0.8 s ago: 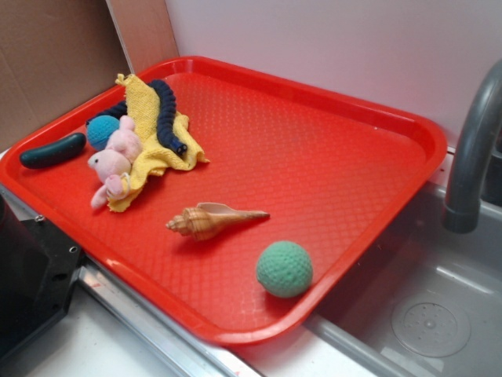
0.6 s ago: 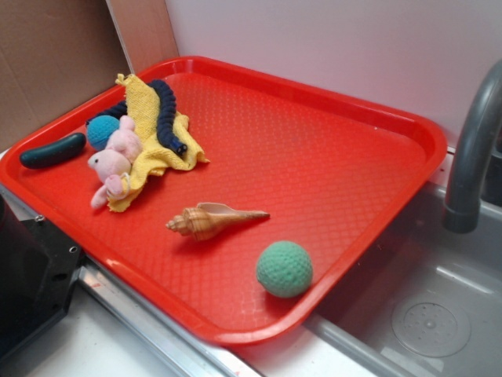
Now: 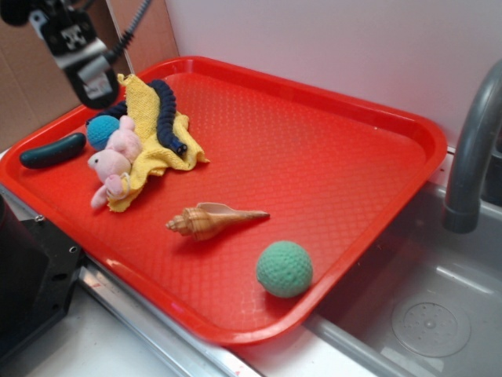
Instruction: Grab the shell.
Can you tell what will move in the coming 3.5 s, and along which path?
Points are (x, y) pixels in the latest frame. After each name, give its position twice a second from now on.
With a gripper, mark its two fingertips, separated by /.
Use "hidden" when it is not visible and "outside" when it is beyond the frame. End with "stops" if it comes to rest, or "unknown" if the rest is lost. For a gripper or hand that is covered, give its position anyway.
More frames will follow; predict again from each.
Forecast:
tan spiral seashell: (212, 221) (212, 221) (213, 219) (216, 218) (206, 221) (150, 159) (78, 54) hidden
robot's right gripper: (89, 72)/(112, 94) (188, 153)/(208, 187) (198, 206)/(215, 245) (207, 229)/(221, 271) (215, 233)/(226, 266) (148, 173)/(165, 198) (66, 58)/(99, 64) outside

